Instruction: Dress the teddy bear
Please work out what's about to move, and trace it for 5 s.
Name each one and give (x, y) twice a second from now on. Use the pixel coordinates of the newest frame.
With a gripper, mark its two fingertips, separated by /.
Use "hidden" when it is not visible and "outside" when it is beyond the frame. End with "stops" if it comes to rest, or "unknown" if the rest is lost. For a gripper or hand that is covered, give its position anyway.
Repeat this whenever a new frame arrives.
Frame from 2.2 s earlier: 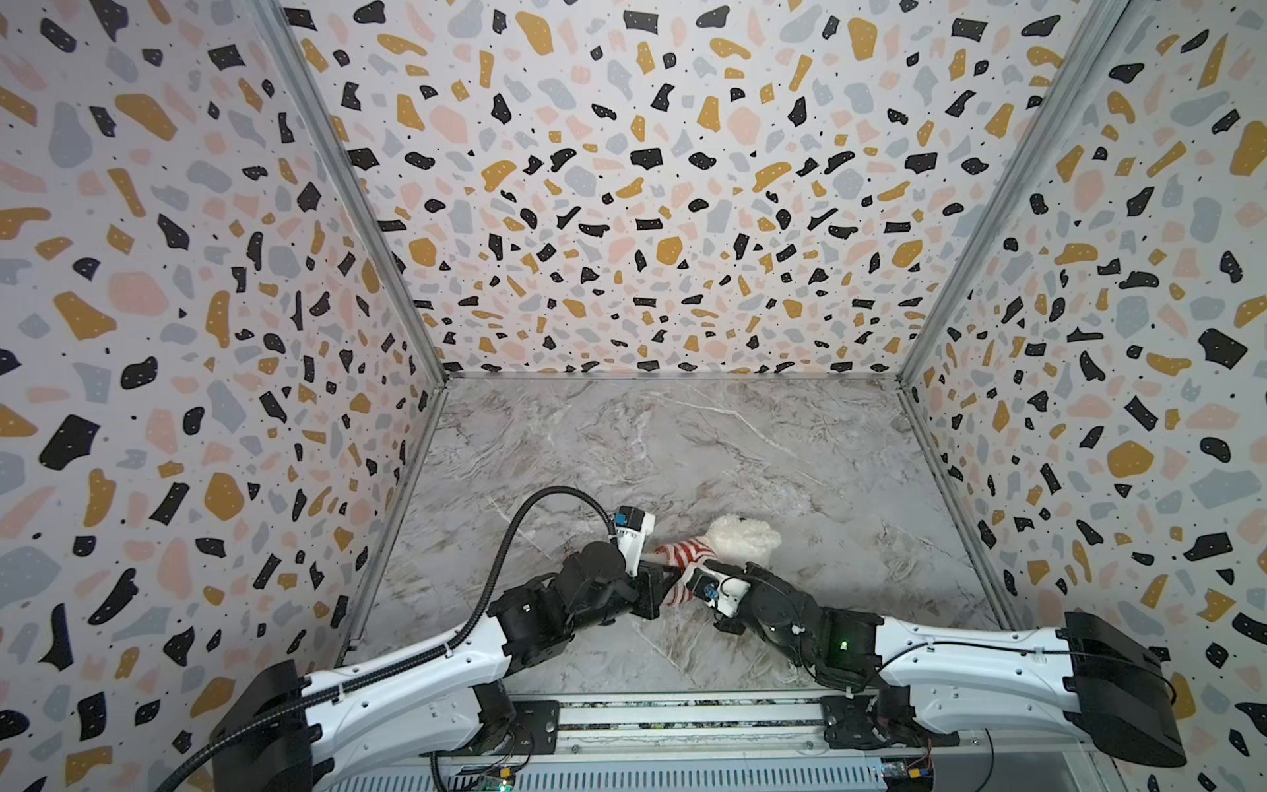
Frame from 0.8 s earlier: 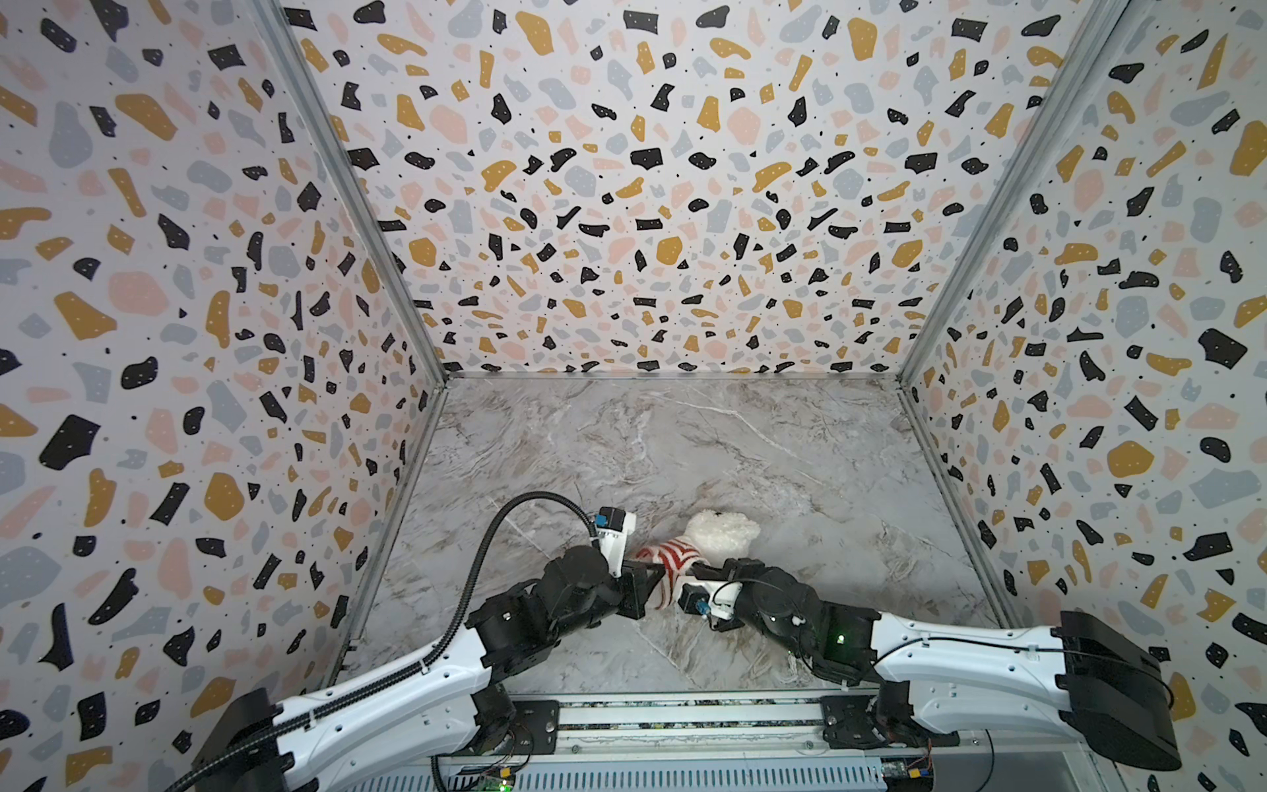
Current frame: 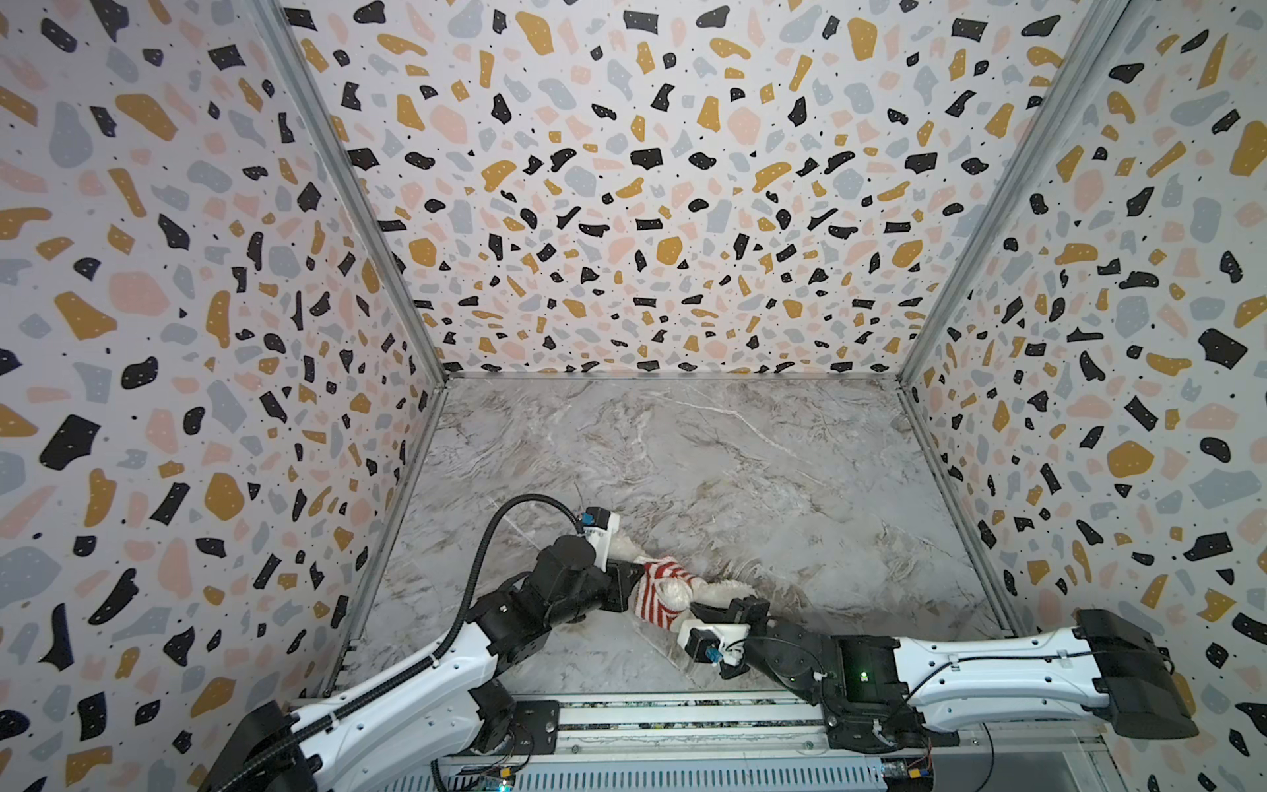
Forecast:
white teddy bear: (675, 590) (671, 594) (679, 601) (677, 605) (667, 608) (663, 615) (671, 615) (680, 610) (684, 609) (684, 601) (682, 585)
robot's left gripper: (641, 568)/(641, 568) (639, 574)/(640, 574) (638, 577)/(640, 577) (614, 563)/(640, 565) (623, 539)/(652, 546) (627, 527)/(654, 533) (619, 548)/(646, 553) (616, 563)/(642, 566) (615, 579)/(636, 580) (622, 590)/(641, 592) (620, 605)/(638, 608)
robot's right gripper: (690, 606)/(690, 605) (675, 617)/(683, 595) (656, 603)/(666, 580) (690, 576)/(702, 562) (687, 581)/(703, 564) (665, 611)/(677, 590) (672, 619)/(684, 602) (694, 587)/(706, 574) (696, 583)/(710, 569) (693, 652)/(703, 637) (727, 602)/(739, 595)

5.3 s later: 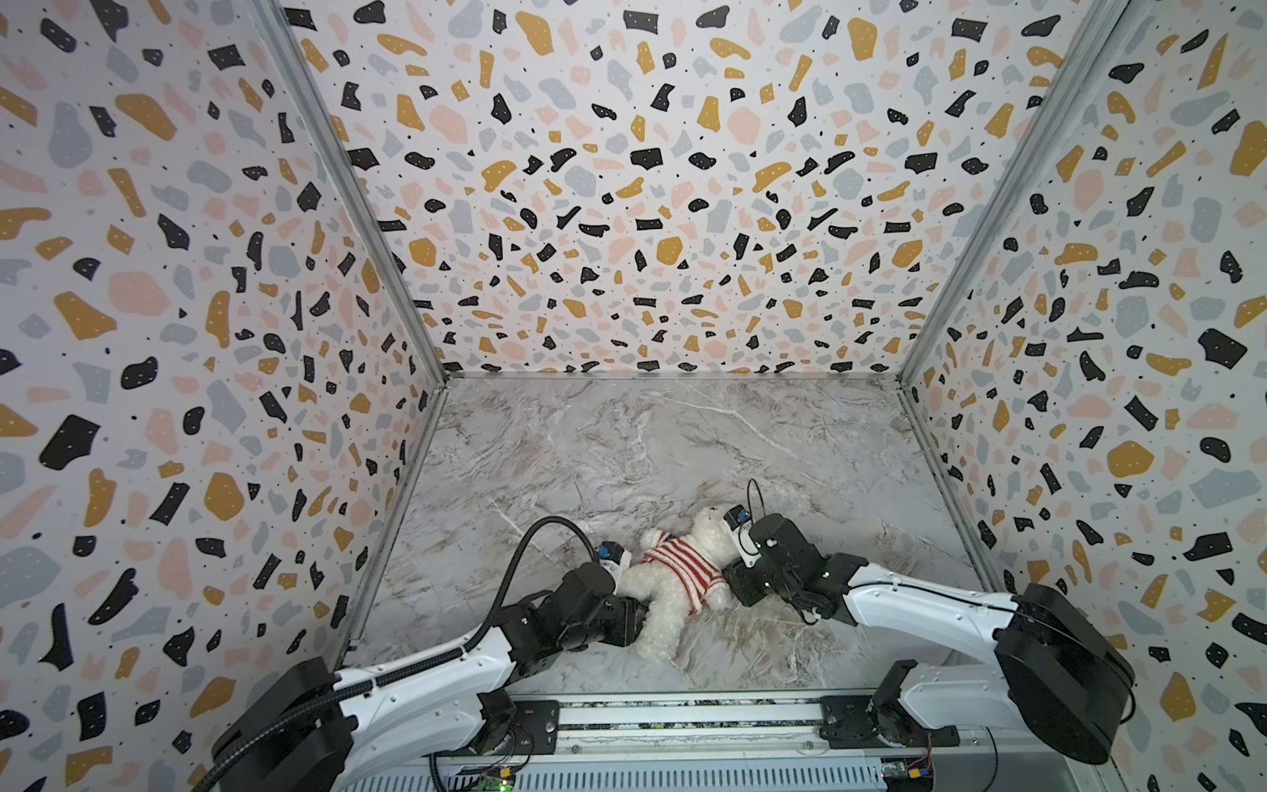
robot's left gripper: (633, 610)/(651, 613) (629, 605)/(649, 609) (646, 579)/(667, 583) (685, 545)/(707, 549) (694, 546)/(713, 550) (694, 548)/(712, 551) (688, 552)/(705, 556) (689, 554)/(704, 557) (690, 554)/(705, 557) (685, 555)/(703, 559) (684, 574)/(705, 583)
robot's right gripper: (720, 572)/(734, 564) (724, 553)/(741, 542) (712, 595)/(730, 580) (721, 601)/(738, 591) (723, 597)/(732, 591) (730, 594)/(730, 594) (735, 587)/(735, 587) (721, 597)/(731, 590) (716, 594)/(728, 587) (727, 582)/(728, 582) (725, 577)/(726, 576)

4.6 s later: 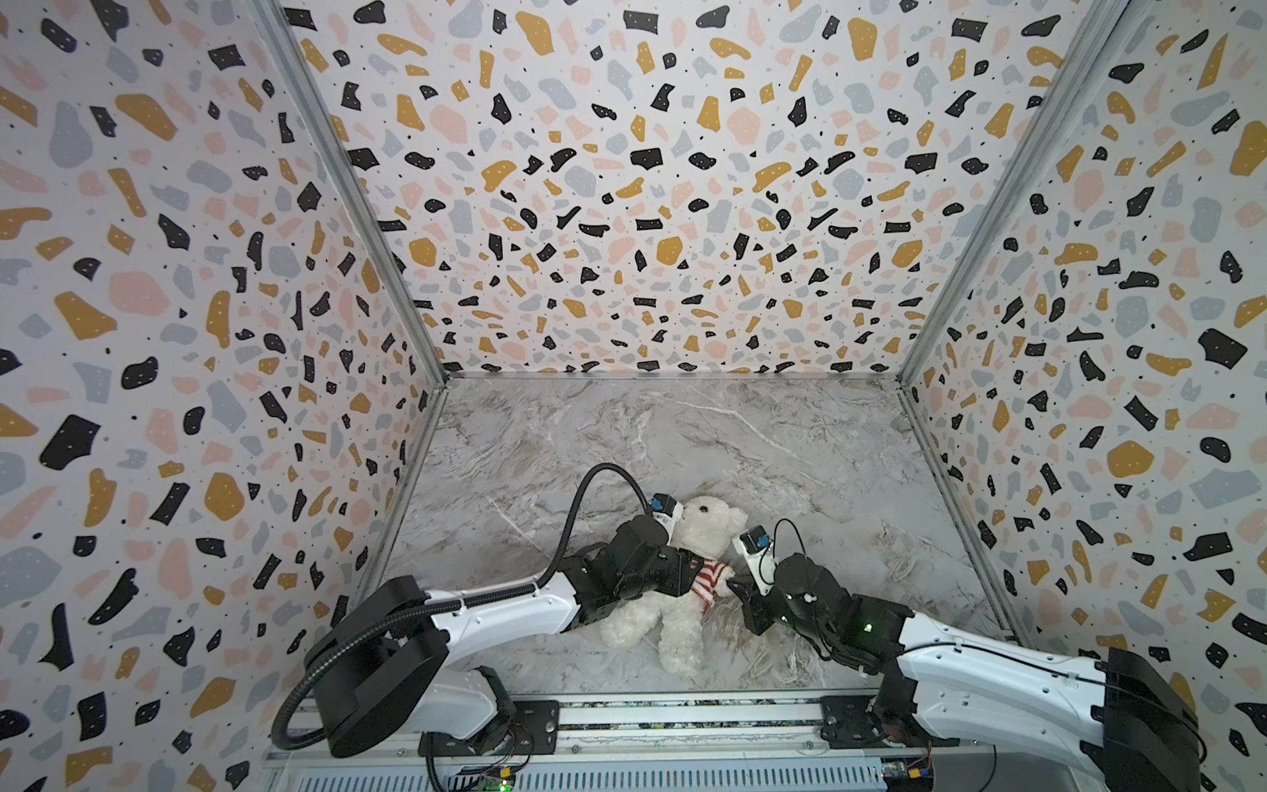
robot's left gripper: (681, 558)/(703, 564) (686, 575)/(700, 582) (671, 571)/(672, 571) (658, 571)/(659, 571) (660, 582)/(677, 587) (655, 589)/(675, 596) (652, 587)/(672, 594) (634, 566)/(651, 567) (657, 587)/(673, 590) (670, 611)/(686, 615) (671, 610)/(687, 615)
robot's right gripper: (728, 579)/(729, 578) (724, 578)/(724, 577) (729, 589)/(730, 588) (725, 591)/(726, 590) (730, 583)/(731, 582) (737, 572)/(737, 571) (738, 567)/(750, 560) (697, 563)/(708, 553) (707, 581)/(712, 577) (731, 598)/(735, 596) (697, 567)/(704, 562)

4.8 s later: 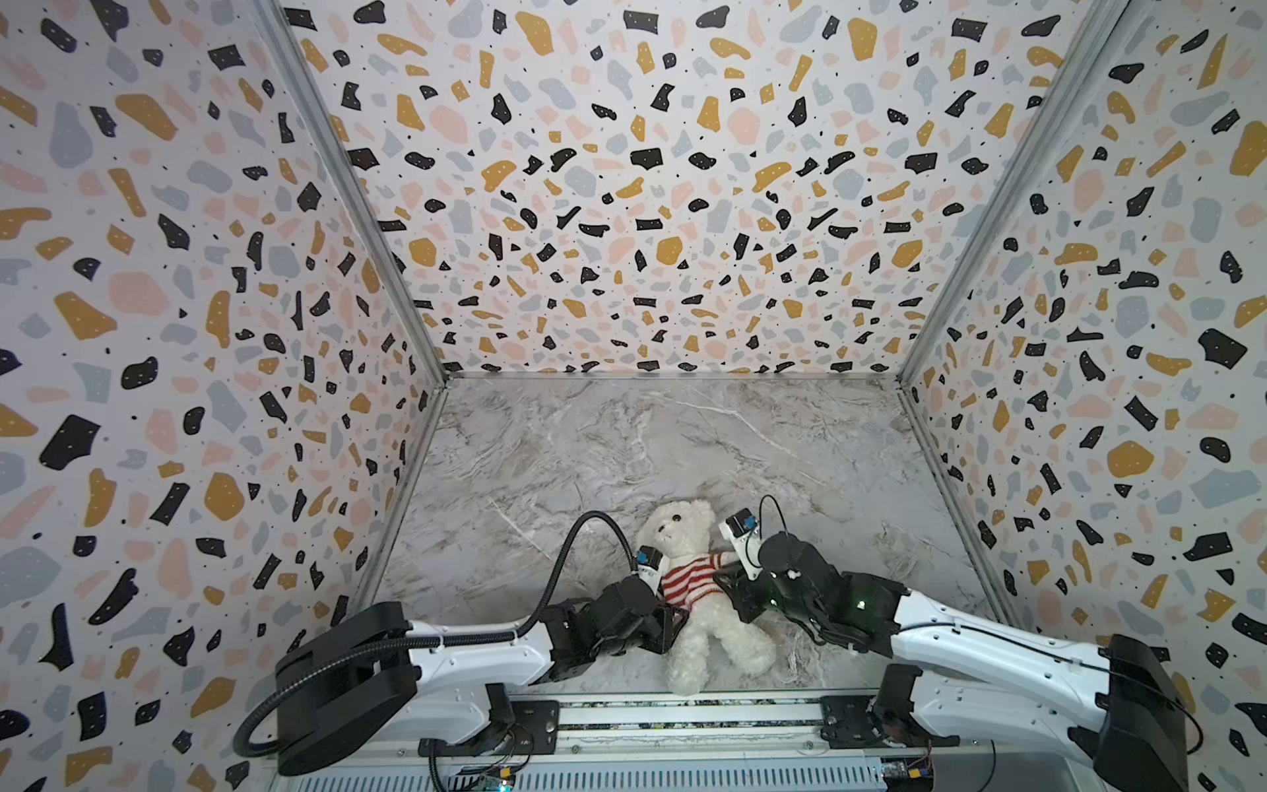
white teddy bear: (699, 592) (703, 597) (706, 601) (710, 604) (713, 603) (715, 602) (717, 602) (718, 602) (717, 596) (705, 560) (681, 521)
red and white striped sweater: (693, 582) (698, 590) (704, 599) (707, 603) (709, 601) (711, 600) (713, 599) (714, 598) (714, 594) (703, 568) (681, 536)
robot's left gripper: (672, 612)/(688, 617) (670, 604)/(688, 610) (676, 596)/(695, 602) (676, 611)/(691, 615) (654, 559)/(684, 562) (656, 544)/(685, 541) (678, 540)/(699, 537) (691, 534)/(705, 531) (702, 531)/(702, 530) (692, 495)/(692, 495) (676, 462)/(677, 462)
robot's right gripper: (712, 575)/(720, 571) (696, 584)/(702, 580) (709, 610)/(714, 607) (717, 619)/(722, 617) (722, 617)/(727, 614) (725, 616)/(729, 614) (727, 615)/(731, 613) (728, 615)/(732, 613) (729, 614)/(734, 612) (730, 606)/(740, 596) (691, 589)/(707, 562)

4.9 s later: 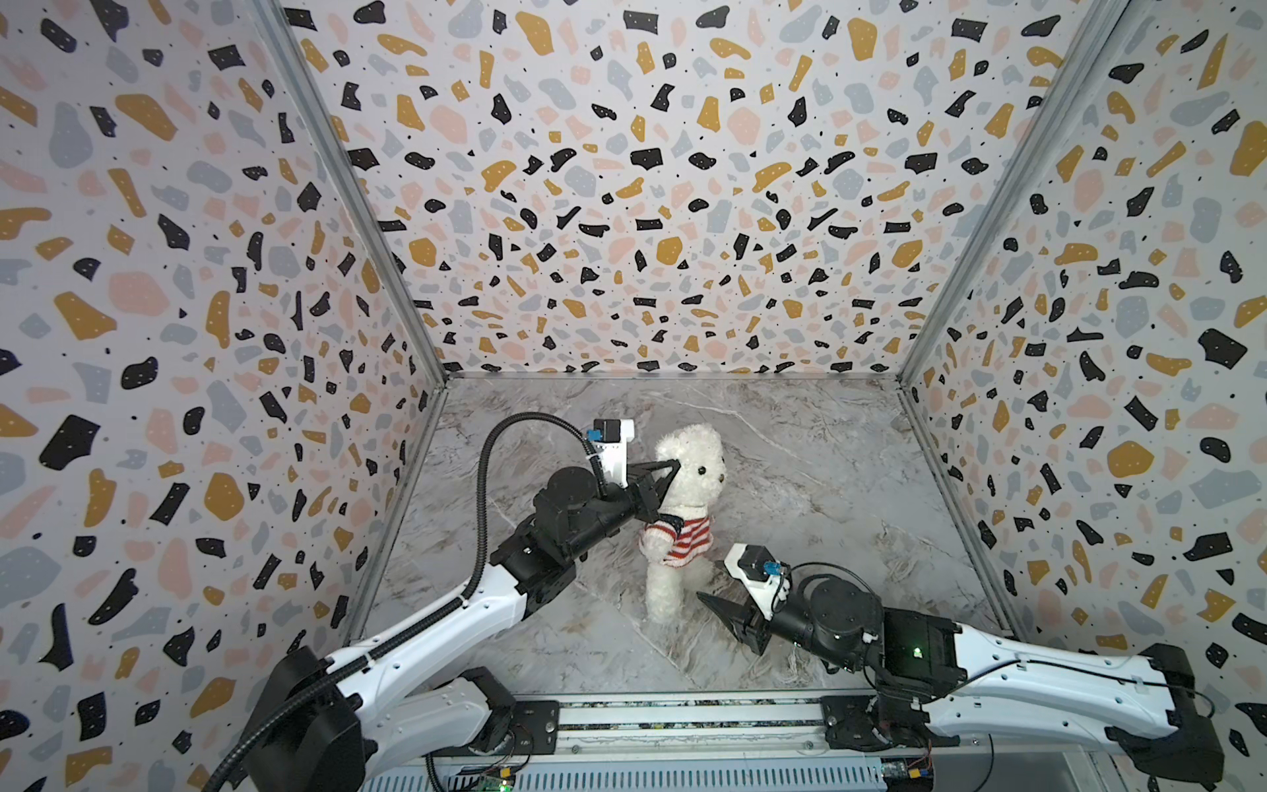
white teddy bear: (681, 521) (681, 521) (681, 521) (681, 518) (681, 512) (681, 509) (677, 519) (681, 543) stops
red and white striped sweater: (681, 537) (679, 535) (679, 535) (680, 533) (679, 531) (681, 537) (675, 544) (673, 570) stops
robot's left gripper: (678, 464)/(679, 464) (675, 457)/(676, 457) (677, 457)/(678, 457) (677, 453)/(678, 453) (677, 453)/(678, 453) (672, 451)/(673, 451) (671, 461)/(672, 462) (681, 486)/(681, 487) stops
robot's right gripper: (698, 591)/(714, 565) (675, 570)/(692, 543) (667, 565)/(679, 542) (668, 562)/(675, 548) (670, 558)/(670, 557) (677, 578)/(677, 578) (690, 592)/(697, 576) (702, 609)/(709, 589) (693, 611)/(702, 588) (691, 603)/(696, 591) (693, 596)/(695, 591)

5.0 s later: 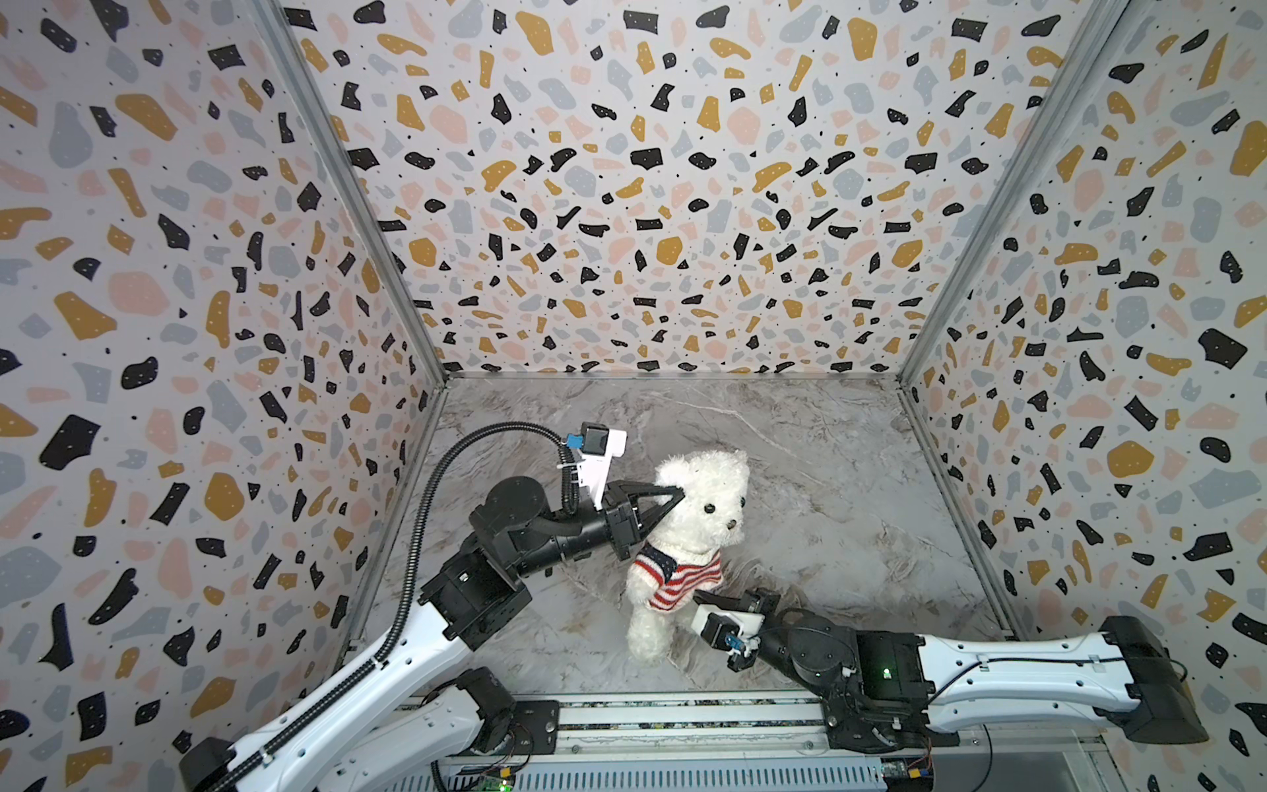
white teddy bear: (685, 550) (683, 550) (678, 549) (677, 548) (676, 548) (670, 545) (658, 541) (622, 544) (608, 555) (633, 565) (657, 575)
red and white striped sweater: (677, 578) (677, 578) (672, 576) (671, 578) (670, 577) (662, 573) (653, 565) (620, 558) (608, 556) (633, 555) (656, 562)
robot's left gripper: (683, 491)/(683, 492) (680, 492)/(681, 492) (674, 487)/(675, 487) (673, 489)/(674, 490) (673, 489)/(674, 489) (667, 477)/(668, 478) (653, 472)/(654, 472) (613, 473)/(614, 473) (605, 482)/(606, 482) (697, 518)/(698, 519) (739, 560)/(744, 561)
robot's right gripper: (693, 596)/(695, 591) (701, 600)/(704, 592) (709, 613)/(727, 572) (704, 597)/(716, 571) (700, 580)/(702, 577) (692, 584)/(692, 584) (692, 594)/(701, 571) (704, 587)/(724, 553) (726, 559)/(748, 533) (784, 515)/(813, 507) (786, 512)/(816, 507)

